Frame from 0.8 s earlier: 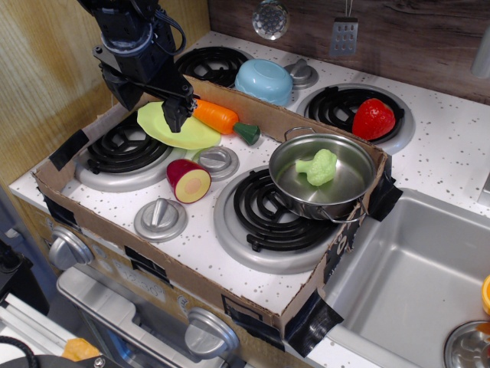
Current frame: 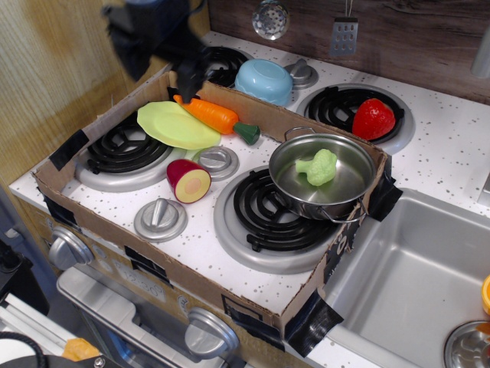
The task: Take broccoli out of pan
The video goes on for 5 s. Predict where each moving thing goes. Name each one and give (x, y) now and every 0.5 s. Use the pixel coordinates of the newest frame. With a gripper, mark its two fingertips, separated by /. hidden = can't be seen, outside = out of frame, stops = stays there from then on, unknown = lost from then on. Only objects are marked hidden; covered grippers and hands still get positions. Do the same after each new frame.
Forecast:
green toy broccoli: (318, 167) (318, 167) (318, 167) (318, 167) (318, 167) (318, 167) (318, 167) (318, 167) (317, 167) (306, 159) (273, 110)
black robot gripper: (136, 79)/(186, 102) (195, 69)/(252, 89) (248, 84)/(307, 104) (285, 108)/(344, 127) (295, 142)/(354, 157) (297, 166)/(352, 181) (292, 171)/(348, 186) (287, 177)/(345, 191) (295, 180)/(337, 191) (289, 172)/(325, 181) (252, 120)/(289, 132)

